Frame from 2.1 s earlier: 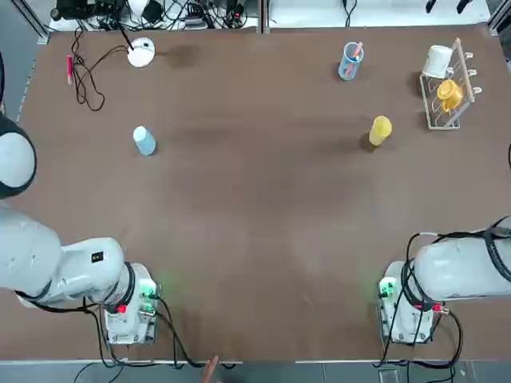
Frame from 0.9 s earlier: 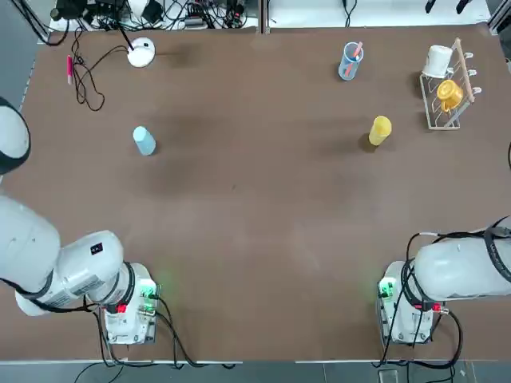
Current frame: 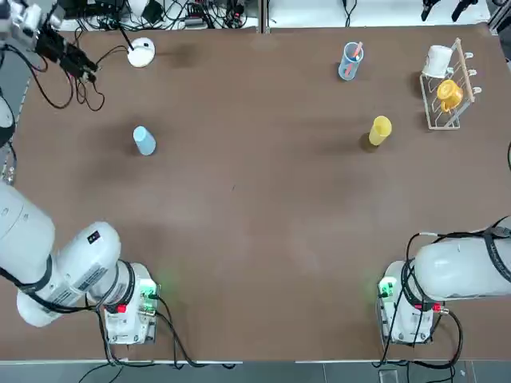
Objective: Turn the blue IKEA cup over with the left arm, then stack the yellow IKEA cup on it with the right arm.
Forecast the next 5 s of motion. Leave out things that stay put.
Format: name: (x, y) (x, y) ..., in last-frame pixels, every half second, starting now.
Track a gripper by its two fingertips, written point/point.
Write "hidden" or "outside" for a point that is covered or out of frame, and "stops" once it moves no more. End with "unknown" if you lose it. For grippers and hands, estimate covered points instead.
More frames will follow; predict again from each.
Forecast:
light blue cup: (145, 140) (145, 140) (145, 140) (145, 140) (145, 140) (145, 140) (145, 140) (145, 128) (149, 98) (166, 72) (188, 60)
yellow cup: (380, 130) (380, 130) (380, 130) (380, 130) (380, 130) (380, 130) (380, 130) (380, 130) (381, 129) (381, 122) (377, 109)
left gripper: (98, 69)/(94, 81) (108, 88)/(102, 106) (122, 105)/(117, 124) (130, 117)/(125, 139) (137, 128)/(132, 152) (142, 128)/(138, 154) (146, 129)/(144, 152) (147, 117)/(145, 140) (150, 87)/(148, 111) (168, 63)/(163, 85) (192, 54)/(181, 73)
right gripper: (423, 21)/(454, 22) (418, 40)/(447, 40) (406, 69)/(432, 69) (399, 85)/(423, 85) (392, 103)/(414, 101) (387, 120)/(403, 118) (384, 124)/(396, 123) (382, 127)/(391, 128) (384, 128)/(390, 130) (386, 121)/(390, 123) (382, 105)/(386, 108)

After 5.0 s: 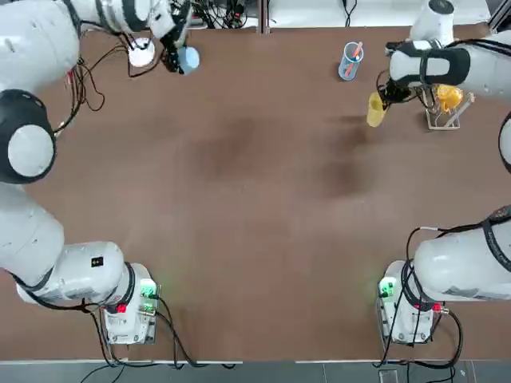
light blue cup: (188, 60) (221, 84) hidden hidden (263, 127) (266, 142) (268, 143) stops
yellow cup: (377, 109) (370, 103) (366, 98) (366, 93) (367, 93) (369, 93) (366, 93) (364, 93) (355, 92) (323, 89) (294, 104)
left gripper: (192, 54)/(181, 73) (229, 81)/(212, 89) (254, 117)/(237, 124) (264, 128)/(250, 137) (274, 121)/(250, 134) (278, 136)/(254, 151) (278, 125)/(254, 138) (278, 114)/(255, 125) (271, 93)/(248, 102) (235, 42)/(210, 52) (197, 35)/(168, 49)
right gripper: (382, 105)/(386, 108) (377, 99)/(381, 101) (373, 95)/(377, 97) (372, 90)/(376, 93) (373, 90)/(377, 93) (375, 91)/(379, 93) (373, 91)/(377, 93) (370, 91)/(374, 93) (362, 90)/(366, 92) (329, 87)/(333, 89) (299, 102)/(303, 104)

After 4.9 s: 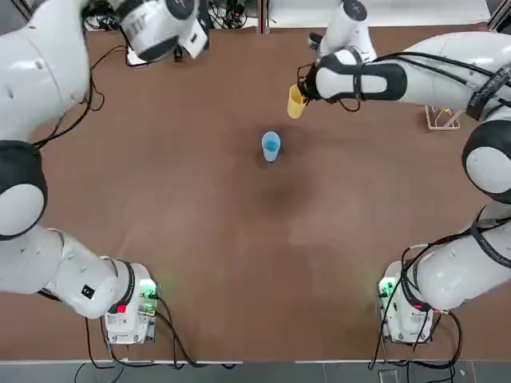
yellow cup: (297, 101) (279, 117) (272, 130) (273, 132) (273, 132) (271, 143) stops
left gripper: (206, 34)/(177, 53) (162, 43)/(130, 37) (129, 22)/(96, 18) outside outside outside outside outside outside outside outside
right gripper: (303, 99)/(307, 101) (284, 114)/(288, 117) (277, 126)/(281, 129) (278, 128)/(282, 132) (278, 128)/(283, 132) (278, 130)/(287, 135) (302, 104)/(316, 108) (344, 77)/(363, 79) (383, 57)/(406, 58) (414, 31)/(442, 32) (436, 8)/(468, 11)

